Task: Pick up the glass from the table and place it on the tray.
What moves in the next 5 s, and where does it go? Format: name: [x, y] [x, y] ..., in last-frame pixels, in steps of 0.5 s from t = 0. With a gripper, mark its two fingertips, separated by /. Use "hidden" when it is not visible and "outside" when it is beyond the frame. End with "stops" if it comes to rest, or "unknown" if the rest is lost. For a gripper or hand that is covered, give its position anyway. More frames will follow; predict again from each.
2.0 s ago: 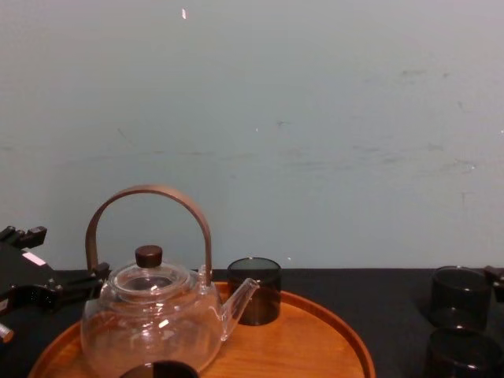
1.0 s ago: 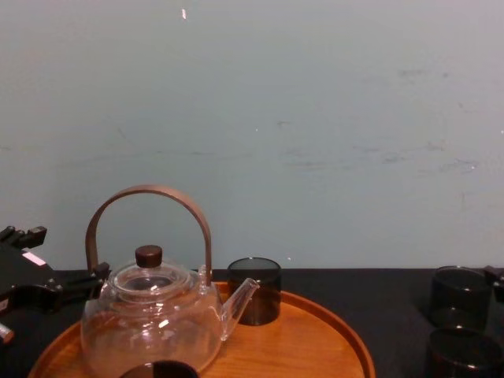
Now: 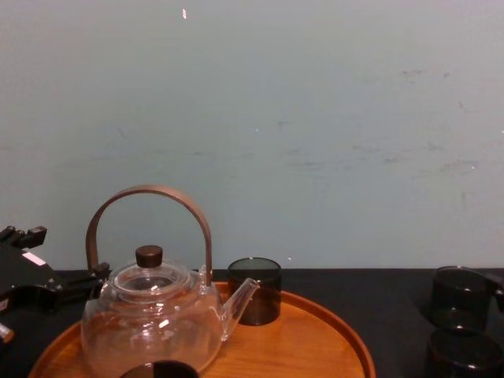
right gripper: [489, 280]/[502, 250] [493, 320]/[502, 287] [486, 365]/[502, 329] outside outside outside [423, 373]/[476, 337] [424, 372]/[476, 337] [424, 372]/[476, 338] [423, 372]/[474, 339] [421, 366]/[473, 332]

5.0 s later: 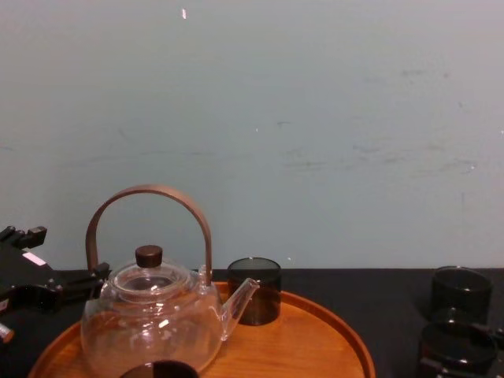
dark tinted glass: [455, 361] [446, 332] [402, 331] [359, 330] [315, 328] [276, 351] [251, 367] [247, 373] [244, 376] stops
right gripper: [421, 366]/[473, 332] [412, 335]/[464, 300] [368, 337]/[420, 298] [325, 339]/[376, 297] [281, 341]/[332, 295] [245, 364]/[294, 317] [222, 376]/[269, 334] [218, 376]/[265, 345] [215, 376]/[262, 351] [223, 376]/[271, 355] [231, 376]/[281, 359]

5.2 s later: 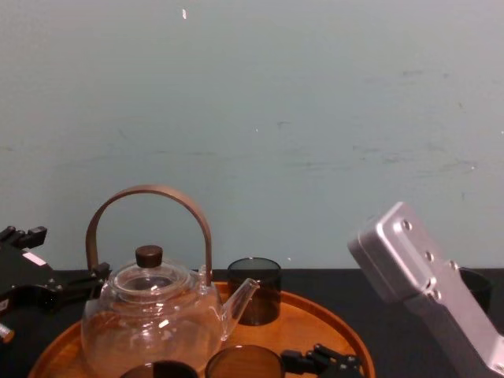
right gripper: [234, 376]/[284, 361] [259, 376]/[308, 361] [284, 376]/[333, 362] [309, 376]/[357, 362] [371, 359]/[413, 336] [434, 339]/[470, 311] [465, 323]/[502, 292] [455, 316]/[502, 286] [450, 311]/[500, 286] [439, 303]/[490, 284] [431, 300]/[481, 281]

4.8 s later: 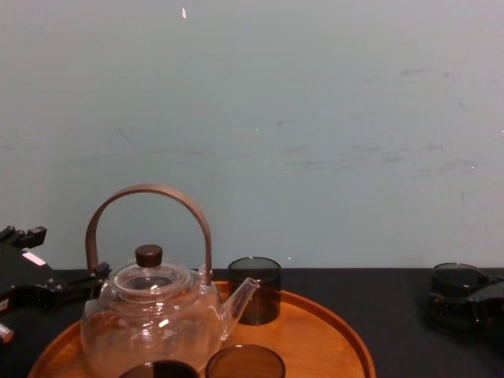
dark tinted glass: [458, 297] [458, 297] [456, 297] [454, 296] [453, 296] [451, 297] [443, 287] [415, 280] [378, 280] [345, 287] [329, 295]
right gripper: [432, 301]/[482, 281] [429, 300]/[479, 280] [427, 299]/[476, 280] [426, 298]/[474, 280] [426, 298]/[472, 281] [423, 299]/[469, 281] [415, 290]/[462, 268] [388, 284]/[434, 258] [350, 285]/[395, 256] [317, 294]/[361, 261] [301, 303]/[344, 269]

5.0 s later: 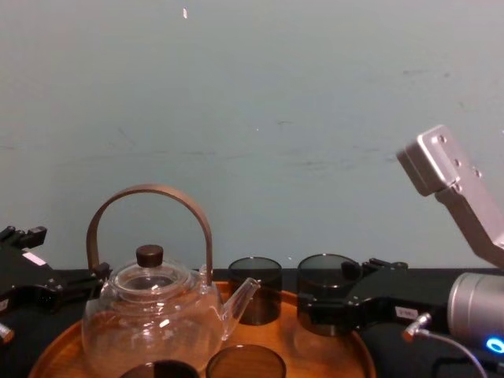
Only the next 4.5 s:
dark tinted glass: [329, 295] [313, 306] [303, 322] [302, 329] stops
right gripper: [301, 303]/[344, 269] [285, 315]/[328, 281] [275, 331]/[318, 298] [273, 336]/[318, 303] [274, 338]/[322, 303] [280, 349]/[332, 313] [302, 363]/[355, 324] [362, 343]/[411, 308] [392, 324]/[445, 292] [423, 305]/[479, 276]

